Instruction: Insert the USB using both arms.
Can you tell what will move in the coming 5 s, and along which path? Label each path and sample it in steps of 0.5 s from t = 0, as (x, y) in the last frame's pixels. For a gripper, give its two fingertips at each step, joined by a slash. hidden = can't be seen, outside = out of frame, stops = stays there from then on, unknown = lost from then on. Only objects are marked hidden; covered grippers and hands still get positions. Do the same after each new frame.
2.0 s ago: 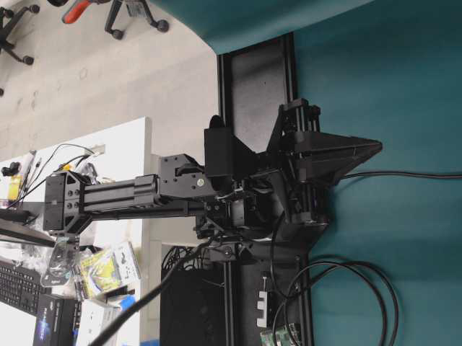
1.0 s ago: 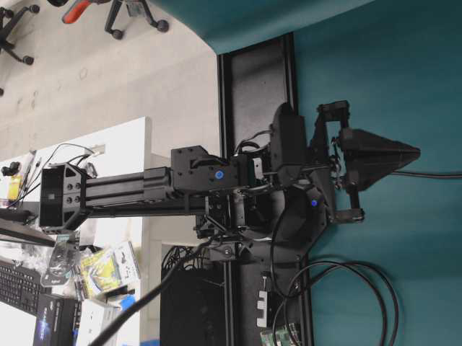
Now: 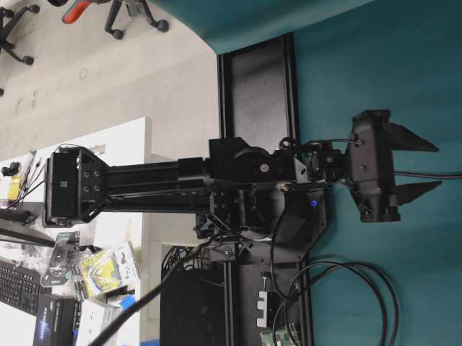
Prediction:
black robot gripper: (438, 150)/(442, 182) (445, 145)/(449, 177) (448, 143)/(452, 175) (448, 143)/(452, 175) (453, 145)/(457, 177) outside outside outside outside outside outside

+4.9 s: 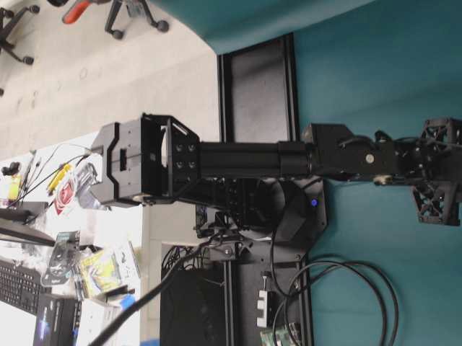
black USB cable: (346, 174) (346, 182) (345, 177) (347, 188) (349, 192) (352, 196) (354, 198) (357, 197) stops
black robot gripper: outside outside (458, 122)/(455, 129) (458, 96)/(453, 103) outside outside outside outside outside outside outside

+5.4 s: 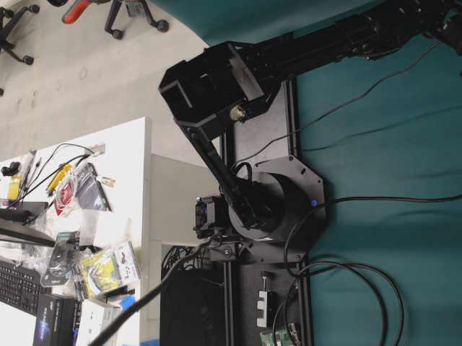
black USB cable: (358, 198) (358, 199) (358, 198) (358, 195) (358, 194) (358, 192) (358, 193) (358, 192) (358, 186) (359, 179) (360, 174)

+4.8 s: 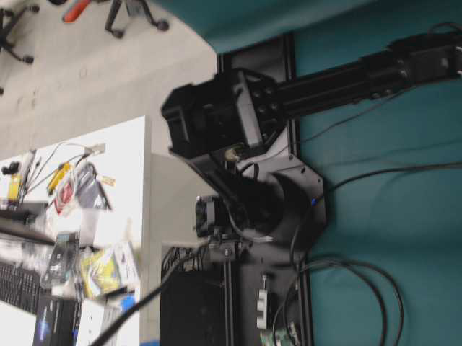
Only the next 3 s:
black robot gripper: outside outside outside outside (449, 76)/(457, 118) (381, 87)/(393, 121) (388, 130)/(395, 166)

